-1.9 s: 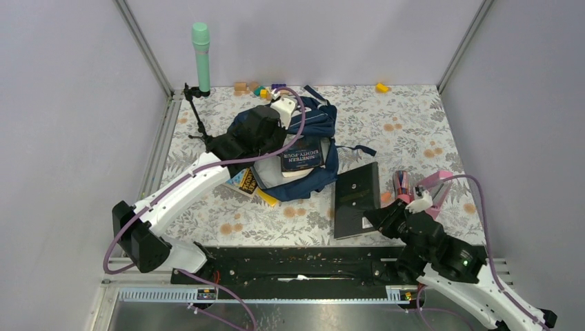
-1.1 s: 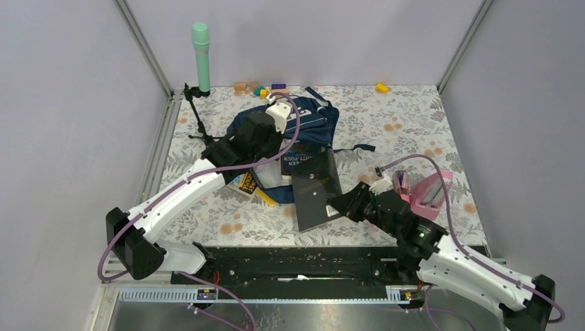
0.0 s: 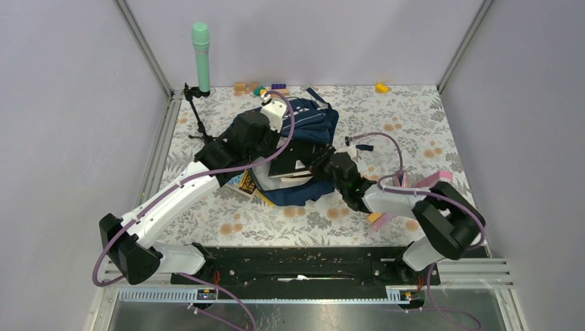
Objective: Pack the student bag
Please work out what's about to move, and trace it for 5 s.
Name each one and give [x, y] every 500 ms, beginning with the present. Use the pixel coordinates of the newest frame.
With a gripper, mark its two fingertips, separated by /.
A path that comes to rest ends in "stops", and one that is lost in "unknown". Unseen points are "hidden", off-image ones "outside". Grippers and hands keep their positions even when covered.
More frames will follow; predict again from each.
navy blue backpack: [288, 151] [288, 151] [289, 151] [289, 151] [289, 151] [291, 151] [314, 154] [322, 155] stops
black notebook: [294, 157] [293, 157] [292, 157] [293, 157] [293, 157] [297, 158] [319, 166] [326, 168] stops
dark Nineteen Eighty-Four book: [296, 160] [296, 160] [296, 160] [296, 160] [296, 160] [299, 161] [320, 167] [327, 169] stops
robot's left gripper: [276, 139]/[277, 140] [276, 139]/[277, 139] [277, 141]/[278, 141] [279, 141]/[279, 142] [279, 142]/[280, 142] [290, 144]/[290, 144] [293, 133]/[314, 143] [251, 172]/[275, 167] [243, 197]/[259, 181] [246, 201]/[255, 183] [246, 196]/[254, 179]
robot's right gripper: [300, 156]/[302, 158] [294, 150]/[306, 155] [304, 151]/[325, 152] [309, 155]/[332, 140] [301, 139]/[315, 123] [322, 134]/[322, 134] [356, 147]/[356, 147] stops

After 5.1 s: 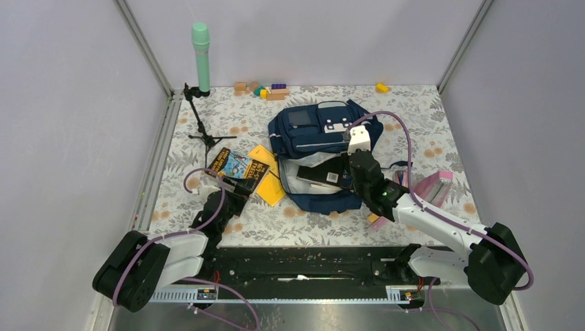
colourful Treehouse book: [239, 170] [237, 166] [237, 165] [236, 165] [237, 165] [237, 162] [241, 164] [245, 166] [249, 166] [254, 161] [267, 159]
robot's left gripper: [245, 195]/[254, 178] [241, 186]/[251, 171] [239, 185]/[249, 170] [238, 189]/[245, 172] [240, 186]/[244, 168] [242, 180]/[245, 168] [242, 177]/[242, 176] [244, 182]/[245, 180] [247, 185]/[248, 185] [246, 182]/[247, 181] [258, 182]/[259, 183]
robot's right gripper: [355, 151]/[355, 151] [355, 151]/[355, 151] [355, 151]/[355, 151] [355, 152]/[355, 152] [355, 152]/[355, 152] [355, 152]/[355, 152] [355, 152]/[355, 152] [356, 157]/[356, 157] [342, 173]/[367, 164] [341, 163]/[368, 155] [312, 170]/[332, 161]

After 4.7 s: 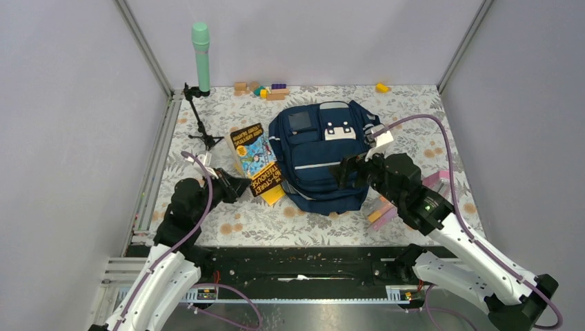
colourful Treehouse book: [256, 159] [275, 160] [286, 161] [309, 159] [358, 154] [386, 169] [391, 182] [385, 196] [343, 203] [314, 191] [310, 178]
robot's left gripper: [249, 179]/[250, 179] [263, 181]/[264, 182] [268, 181]/[268, 183] [275, 174]/[279, 185] [290, 176]/[303, 201] [308, 184]/[317, 206] [310, 188]/[314, 197] [313, 167]/[313, 167] [306, 139]/[307, 139] [305, 142]/[306, 142] [302, 145]/[302, 145]
robot's right gripper: [329, 167]/[353, 157] [306, 171]/[323, 162] [296, 173]/[302, 165] [306, 169]/[307, 167] [361, 159]/[365, 159] [385, 177]/[389, 177] [389, 190]/[393, 189] [386, 202]/[389, 202] [346, 209]/[349, 209] [316, 198]/[319, 198] [314, 179]/[317, 180]

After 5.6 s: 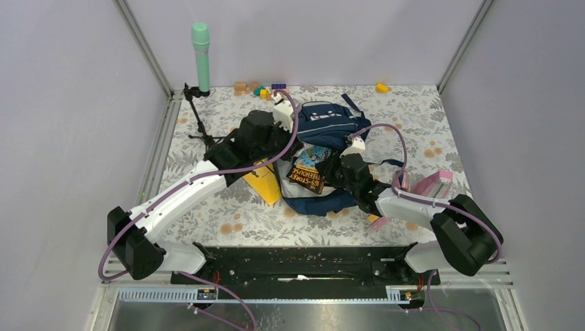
navy blue backpack: [321, 157] [320, 157] [320, 157] [320, 157] [320, 157] [321, 157] [329, 158] [342, 155] stops
colourful Treehouse book: [313, 165] [314, 163] [315, 163] [317, 164] [317, 165] [319, 165] [328, 165] [340, 165] hidden hidden hidden
robot's left gripper: [302, 144]/[303, 144] [303, 144]/[303, 145] [302, 146]/[303, 146] [302, 147]/[302, 147] [302, 147]/[302, 148] [302, 143]/[308, 147] [281, 134]/[306, 143] [251, 146]/[275, 146] [240, 171]/[262, 164] [232, 179]/[252, 168] [231, 182]/[250, 170]
robot's right gripper: [318, 164]/[321, 165] [319, 158]/[337, 160] [340, 162]/[361, 163] [337, 161]/[361, 147] [322, 153]/[340, 134] [336, 139]/[336, 139] [363, 139]/[363, 139] [363, 151]/[383, 144] [337, 157]/[363, 143] [282, 164]/[300, 153] [263, 159]/[279, 151]

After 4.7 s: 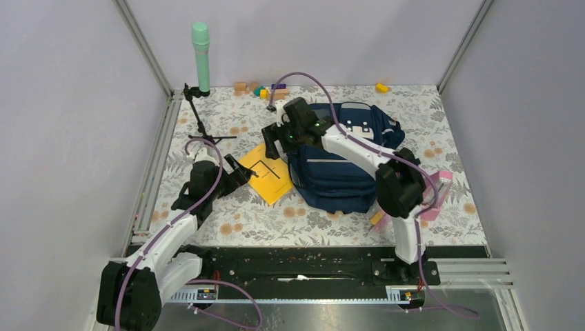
yellow book: [266, 174] [266, 174] [265, 175] [261, 179] [259, 180] [260, 180] [263, 189] [269, 204] [267, 203] [265, 202] [263, 200]
robot's left gripper: [231, 183]/[250, 171] [231, 183]/[250, 171] [231, 185]/[249, 173] [229, 190]/[247, 177] [227, 195]/[246, 183] [234, 187]/[253, 176] [241, 199]/[260, 190] [243, 215]/[262, 206] [244, 210]/[261, 201] [245, 211]/[257, 205] [248, 215]/[259, 210]
robot's right gripper: [267, 156]/[284, 147] [264, 164]/[282, 158] [264, 168]/[283, 161] [267, 186]/[283, 179] [270, 202]/[289, 197] [262, 188]/[281, 188] [264, 194]/[283, 193] [271, 214]/[291, 210] [269, 208]/[289, 206] [268, 201]/[286, 201] [269, 193]/[282, 192]

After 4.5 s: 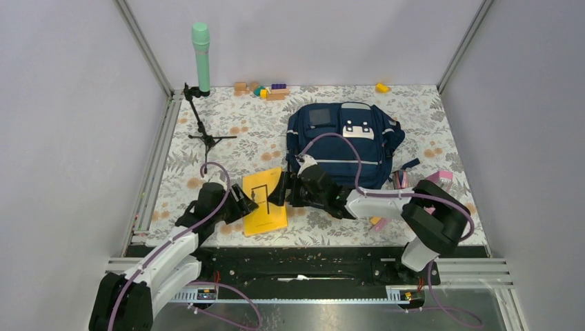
yellow book: [264, 201] [263, 200] [262, 199] [263, 200] [276, 193] [278, 198] [272, 202] [268, 202] [269, 200] [271, 199] [275, 193]
robot's left gripper: [245, 212]/[257, 205] [249, 215]/[259, 210] [250, 215]/[260, 210] [250, 218]/[262, 212] [269, 204]/[280, 201] [284, 191]/[295, 190] [276, 183]/[291, 183] [244, 205]/[265, 197] [248, 206]/[264, 197] [251, 207]/[264, 201] [258, 203]/[270, 197]
robot's right gripper: [267, 199]/[285, 199] [269, 192]/[281, 192] [273, 189]/[278, 189] [273, 191]/[277, 190] [270, 204]/[270, 204] [295, 202]/[307, 195] [303, 198]/[320, 192] [286, 217]/[302, 212] [279, 214]/[294, 213] [281, 212]/[293, 212] [285, 204]/[294, 203]

